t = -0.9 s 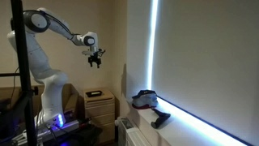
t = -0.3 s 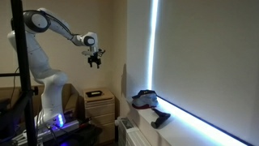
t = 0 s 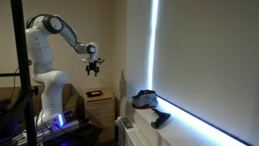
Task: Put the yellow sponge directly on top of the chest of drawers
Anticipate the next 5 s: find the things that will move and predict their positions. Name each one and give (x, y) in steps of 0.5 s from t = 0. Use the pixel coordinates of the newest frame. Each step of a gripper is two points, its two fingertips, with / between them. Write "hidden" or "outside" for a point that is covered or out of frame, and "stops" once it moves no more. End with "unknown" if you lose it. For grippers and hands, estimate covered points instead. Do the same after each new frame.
gripper: (96, 76)/(89, 75) (92, 83)/(86, 82) (92, 86)/(87, 85) (91, 88)/(89, 86) (92, 90)/(91, 89) (94, 92)/(95, 89) (95, 92)/(95, 89) (95, 95)/(96, 92) (96, 95)/(96, 93) (96, 94)/(96, 93) (98, 89)/(98, 89)

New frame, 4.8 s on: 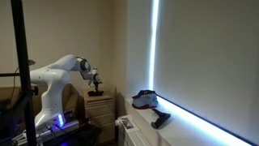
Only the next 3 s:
yellow sponge: (96, 91) (100, 92) (103, 93) (104, 94) stops
gripper: (97, 92)/(97, 91) (103, 85)/(103, 85) (107, 91)/(108, 91) (103, 97)/(103, 97) (102, 97)/(102, 96) (102, 97)/(103, 96) (100, 93)/(103, 92)

